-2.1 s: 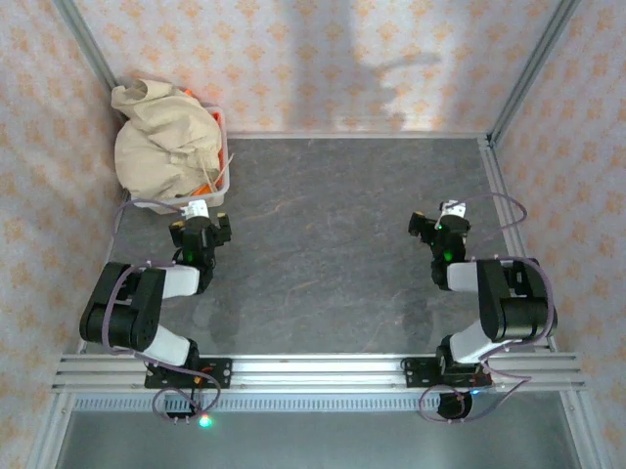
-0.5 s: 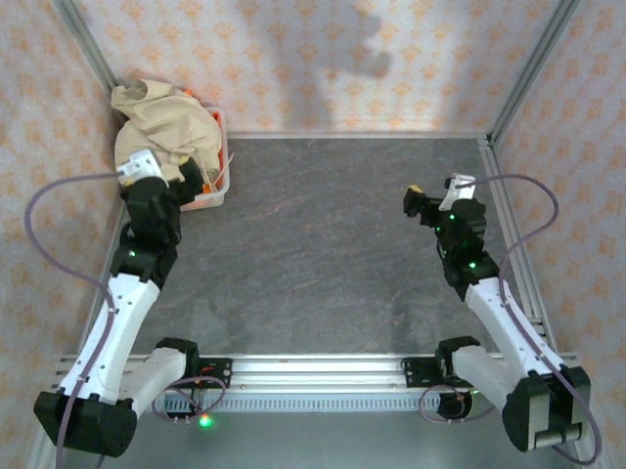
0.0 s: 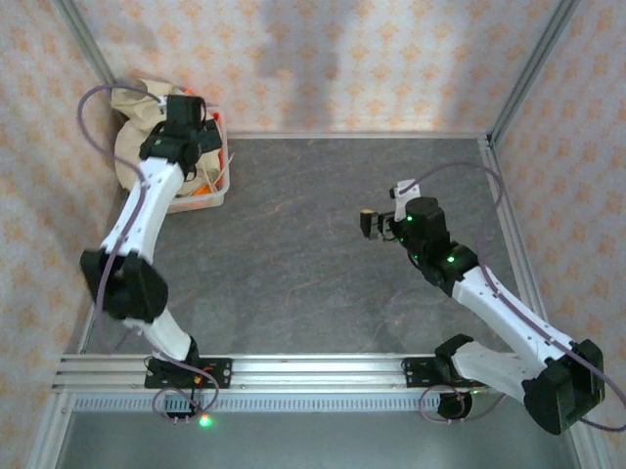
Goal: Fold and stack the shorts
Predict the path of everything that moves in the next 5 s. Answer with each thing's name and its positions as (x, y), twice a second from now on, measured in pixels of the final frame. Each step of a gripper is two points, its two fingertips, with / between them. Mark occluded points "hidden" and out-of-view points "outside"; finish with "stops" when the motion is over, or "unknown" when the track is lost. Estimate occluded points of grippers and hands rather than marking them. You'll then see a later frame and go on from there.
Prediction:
beige drawstring shorts: (167, 142) (167, 142) (162, 139) (212, 166) (261, 193) (311, 221) (311, 221) (313, 220) (321, 217) (323, 221) (326, 224)
robot's left gripper: (165, 143)/(203, 132) (196, 163)/(216, 156) (194, 128)/(196, 127) (229, 52)/(231, 52) (308, 142)/(332, 142) (260, 176)/(298, 174) (228, 208)/(262, 195) (223, 216)/(254, 200) (239, 215)/(267, 196) (261, 245)/(286, 224) (269, 230)/(285, 217)
robot's right gripper: (368, 211)/(404, 204) (362, 221)/(398, 210) (365, 221)/(401, 210) (392, 179)/(429, 177) (393, 192)/(430, 188) (349, 220)/(383, 203) (321, 212)/(346, 194) (339, 209)/(340, 208) (378, 169)/(378, 169) (390, 215)/(391, 215) (393, 212)/(393, 212)

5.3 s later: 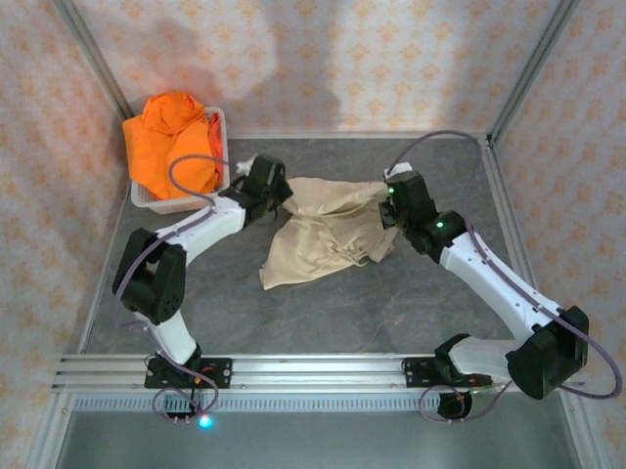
beige drawstring shorts: (328, 227) (308, 158) (298, 137) (289, 186) (311, 198) (325, 206) (325, 205) (326, 204) (327, 201) (329, 197) (321, 210)
robot's left gripper: (280, 189)/(280, 189) (238, 63)/(238, 63) (191, 29)/(191, 29) (223, 47)/(223, 47) (289, 126)/(289, 126) (278, 91)/(311, 84) (244, 201)/(281, 192) (262, 264)/(286, 257) (285, 268)/(292, 266) (275, 226)/(275, 226) (245, 247)/(260, 241)
robot's right gripper: (396, 200)/(396, 200) (408, 127)/(409, 127) (412, 119)/(412, 119) (407, 149)/(407, 149) (404, 179)/(405, 179) (394, 148)/(421, 153) (403, 192)/(433, 200) (395, 239)/(411, 246) (392, 238)/(397, 240) (405, 219)/(405, 219) (395, 219)/(424, 226)

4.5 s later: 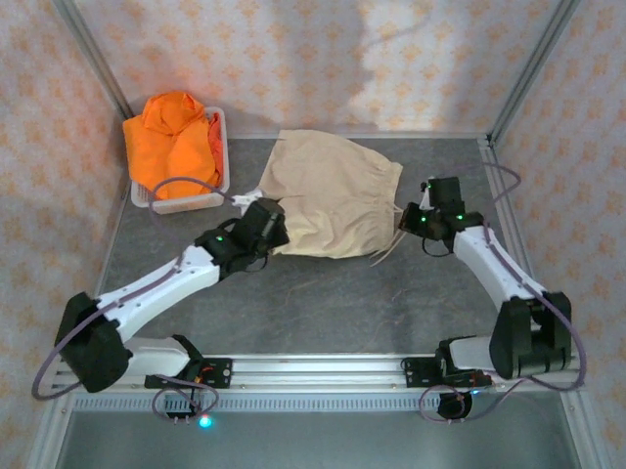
beige drawstring shorts: (329, 197) (321, 210) (317, 217) (318, 217) (319, 219) (322, 234) (325, 239) (325, 237) (326, 229) stops
robot's left gripper: (276, 226)/(276, 226) (246, 246)/(260, 241) (231, 262)/(260, 249) (235, 285)/(260, 274) (250, 262)/(250, 262) (219, 252)/(237, 244) (224, 298)/(248, 286) (238, 301)/(251, 296) (248, 296)/(248, 296) stops
robot's right gripper: (405, 220)/(405, 220) (396, 219)/(424, 226) (374, 256)/(398, 258) (365, 262)/(376, 263) (380, 244)/(381, 244) (378, 258)/(405, 258) (367, 265)/(396, 269) (363, 210)/(390, 219) (360, 186)/(385, 195) (370, 186)/(395, 194) (392, 245)/(409, 251)

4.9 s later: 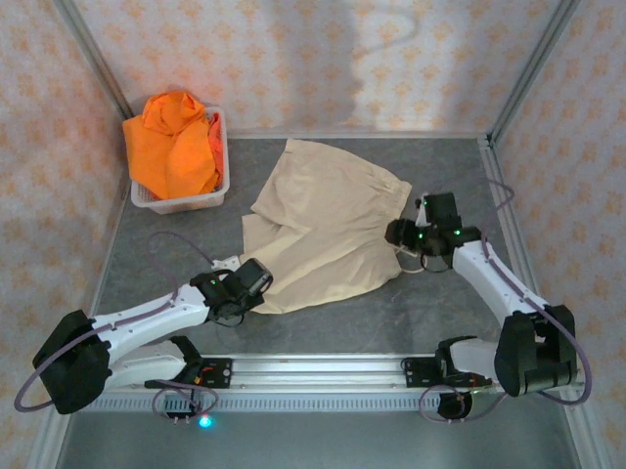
beige drawstring shorts: (324, 227) (324, 221) (324, 215) (323, 213) (321, 213) (326, 210) (334, 207) (336, 206) (335, 210) (329, 226) (324, 239)
robot's left gripper: (248, 295)/(248, 295) (250, 293)/(250, 293) (245, 266)/(245, 266) (227, 236)/(227, 236) (236, 205)/(236, 205) (276, 148)/(276, 148) (282, 147)/(297, 141) (278, 166)/(311, 153) (285, 229)/(314, 217) (270, 261)/(299, 249) (245, 219)/(274, 206)
robot's right gripper: (391, 233)/(411, 239) (385, 261)/(396, 266) (392, 247)/(392, 247) (397, 244)/(397, 244) (401, 235)/(401, 235) (407, 209)/(407, 209) (414, 176)/(429, 188) (375, 178)/(396, 194) (365, 221)/(386, 236) (369, 248)/(390, 263) (391, 212)/(418, 221)

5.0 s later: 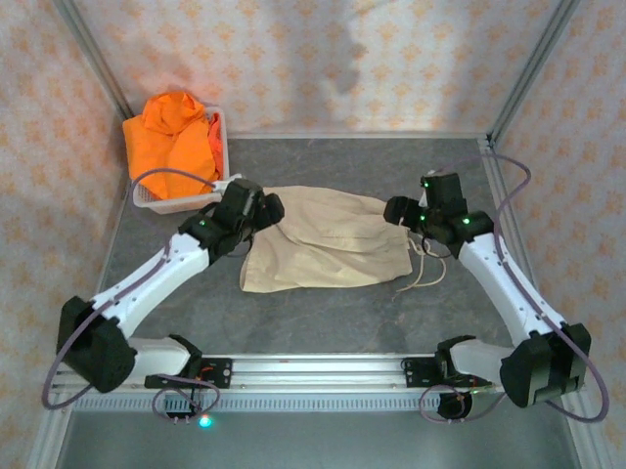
beige drawstring shorts: (324, 239) (324, 239) (324, 239) (324, 238) (326, 225) (327, 212) (328, 209) (328, 209) (328, 210) (325, 216) (325, 218)
robot's left gripper: (244, 219)/(274, 206) (262, 220)/(284, 215) (276, 218)/(284, 216) (281, 210)/(281, 210) (276, 160)/(276, 160) (280, 159)/(282, 159) (270, 147)/(297, 137) (275, 200)/(307, 188) (275, 243)/(305, 230) (261, 262)/(289, 245) (270, 216)/(300, 200)
robot's right gripper: (391, 211)/(419, 220) (393, 226)/(414, 232) (391, 230)/(398, 232) (397, 226)/(397, 226) (406, 196)/(406, 196) (408, 180)/(408, 180) (411, 149)/(429, 167) (368, 155)/(388, 174) (360, 167)/(375, 189) (364, 163)/(378, 186) (367, 151)/(384, 175)

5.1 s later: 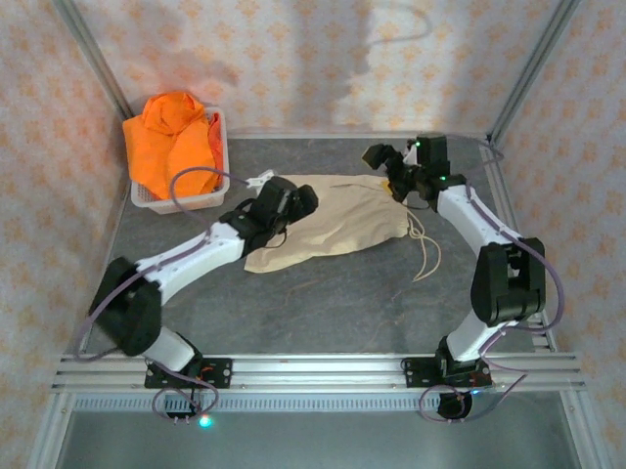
beige drawstring shorts: (325, 218) (324, 222) (324, 238) (332, 246) (332, 246) (332, 246) (340, 246) (376, 238) (405, 234) (395, 238) (394, 242)
robot's left gripper: (277, 211)/(307, 195) (282, 228)/(309, 213) (269, 250)/(296, 235) (266, 224)/(297, 211) (285, 246)/(315, 236) (285, 245)/(314, 234) (271, 237)/(302, 225) (250, 232)/(282, 220) (246, 239)/(279, 227) stops
robot's right gripper: (364, 160)/(382, 183) (362, 199)/(379, 222) (365, 225)/(382, 248) (387, 216)/(415, 233) (400, 235)/(427, 247) (400, 247)/(417, 254) (408, 246)/(411, 247) (452, 213)/(454, 213) (445, 194)/(447, 193) (377, 219)/(390, 215) (356, 186)/(388, 197)

